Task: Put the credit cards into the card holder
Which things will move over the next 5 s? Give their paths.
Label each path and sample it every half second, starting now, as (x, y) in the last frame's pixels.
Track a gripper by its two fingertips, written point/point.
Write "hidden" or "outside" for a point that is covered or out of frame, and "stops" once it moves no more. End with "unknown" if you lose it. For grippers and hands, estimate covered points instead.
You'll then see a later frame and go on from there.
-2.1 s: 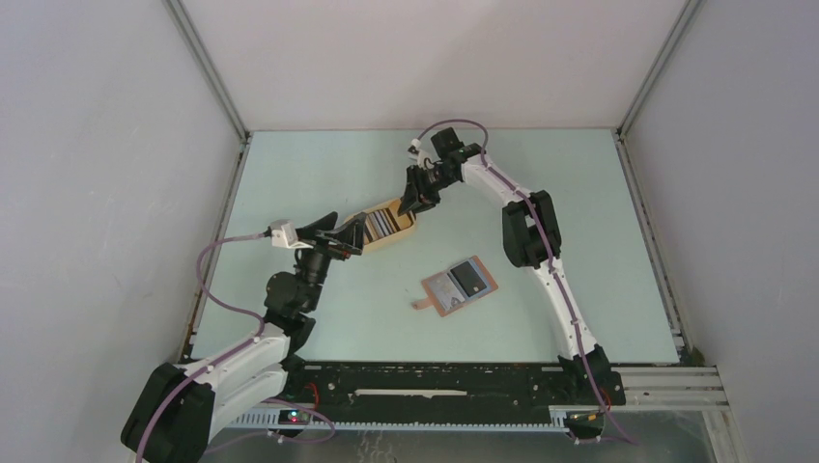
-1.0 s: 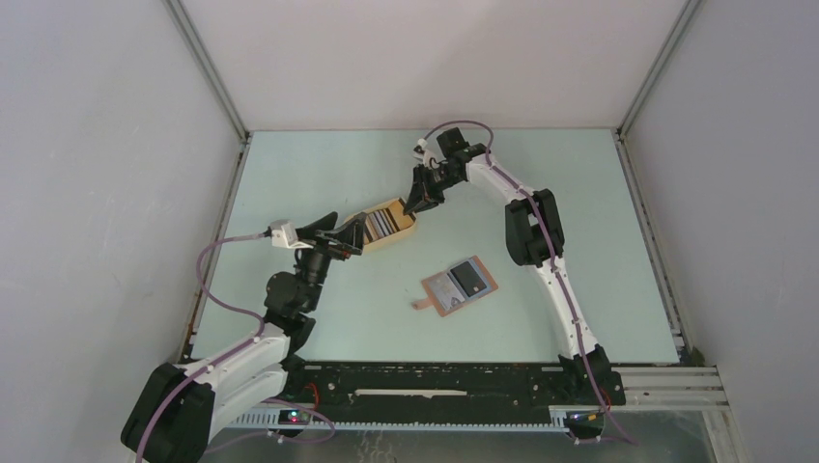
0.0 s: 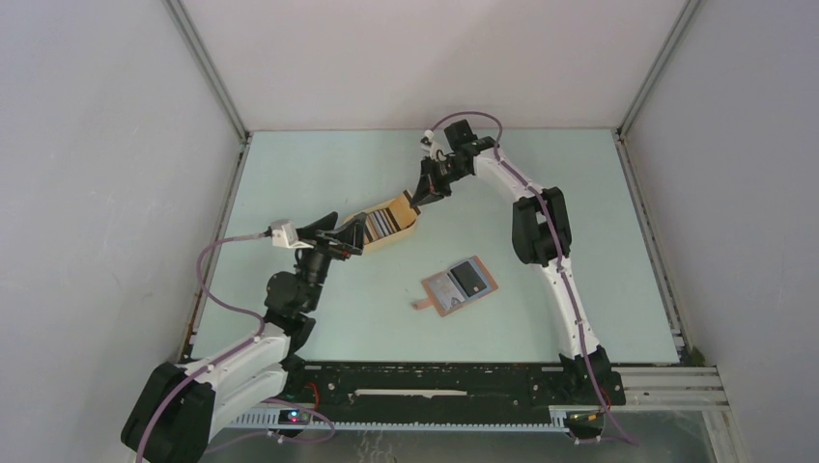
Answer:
orange credit card with black stripe: (404, 208) (411, 200) (426, 208) (490, 232) (505, 235) (513, 233) (515, 232) (516, 233) (513, 235) (511, 238) (491, 257)
robot's left gripper: (336, 212)/(362, 212) (336, 212)/(362, 212) (346, 215)/(371, 218) (421, 251)/(444, 269) (456, 262)/(485, 276) (459, 262)/(489, 279) (461, 263)/(492, 278) (458, 267)/(487, 282) (450, 269)/(478, 283) (437, 274)/(464, 286) (434, 280)/(439, 281)
robot's right gripper: (413, 205)/(413, 205) (419, 201)/(419, 201) (430, 206)/(430, 206) (495, 232)/(495, 232) (511, 236)/(511, 236) (520, 235)/(520, 235) (521, 234)/(521, 234) (521, 234)/(521, 234) (521, 234)/(521, 234) (516, 238)/(516, 238) (488, 260)/(488, 260)

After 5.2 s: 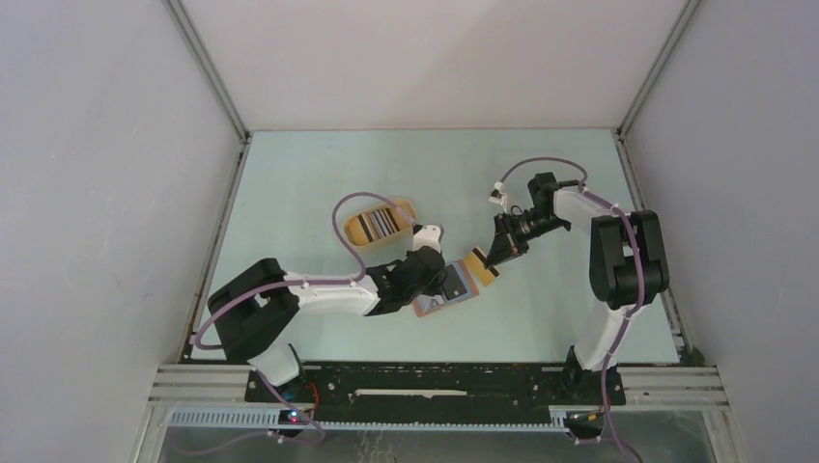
orange credit card with black stripe: (481, 266) (479, 270) (479, 273) (478, 276) (477, 278) (474, 279) (470, 279) (467, 280) (465, 283) stops
robot's left gripper: (439, 276)/(441, 276) (434, 282)/(434, 282) (433, 281)/(433, 281) (433, 281)/(433, 281) (433, 280)/(433, 280) (433, 280)/(433, 280) (432, 281)/(433, 281) (422, 288)/(438, 287) (423, 286)/(441, 284) stops
robot's right gripper: (486, 265)/(486, 265) (484, 268)/(484, 268) (483, 273)/(483, 273) (482, 276)/(482, 276) (481, 276)/(481, 276) (476, 275)/(476, 275) (473, 277)/(473, 277) (470, 280)/(470, 280) stops

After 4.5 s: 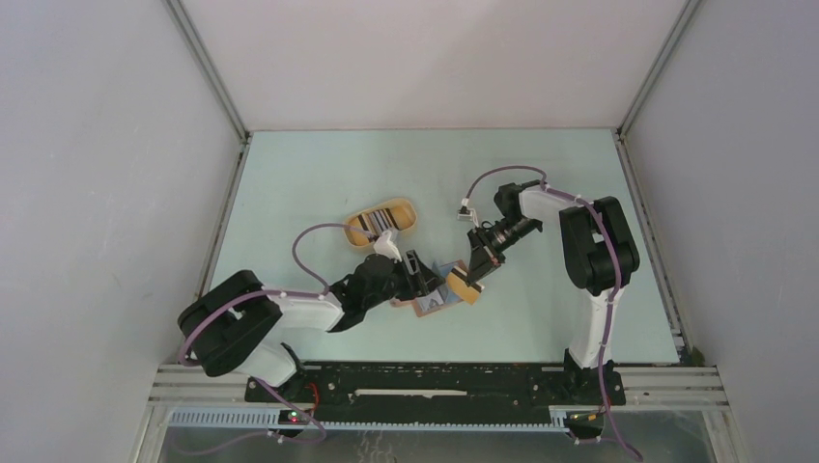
orange credit card with black stripe: (465, 285) (465, 286) (463, 288) (474, 268) (466, 276) (459, 290) (461, 290) (463, 289) (462, 293) (456, 298) (453, 297)
robot's right gripper: (467, 284)/(467, 284) (467, 284)/(467, 284) (466, 287)/(466, 287) (481, 263)/(481, 263) (468, 278)/(468, 278) (463, 287)/(463, 287) (464, 291)/(464, 291) (467, 286)/(467, 286) (466, 292)/(466, 292) (458, 297)/(458, 297) (456, 297)/(456, 297)

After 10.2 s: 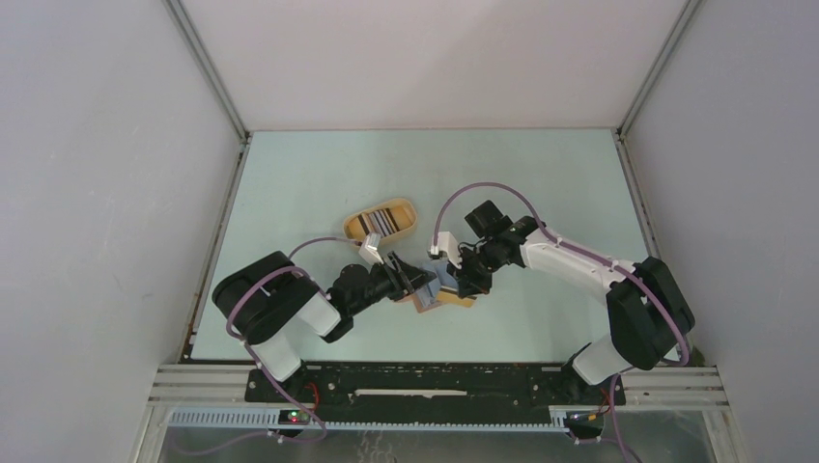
orange credit card with black stripe: (456, 295) (457, 294) (460, 291) (463, 288) (474, 282) (464, 270) (452, 263) (450, 266) (451, 270) stops
robot's right gripper: (459, 296)/(459, 296) (462, 292)/(462, 292) (464, 290)/(464, 290) (466, 288)/(466, 288) (478, 281)/(478, 281) (485, 268)/(485, 268) (452, 256)/(452, 256) (455, 266)/(455, 266) stops

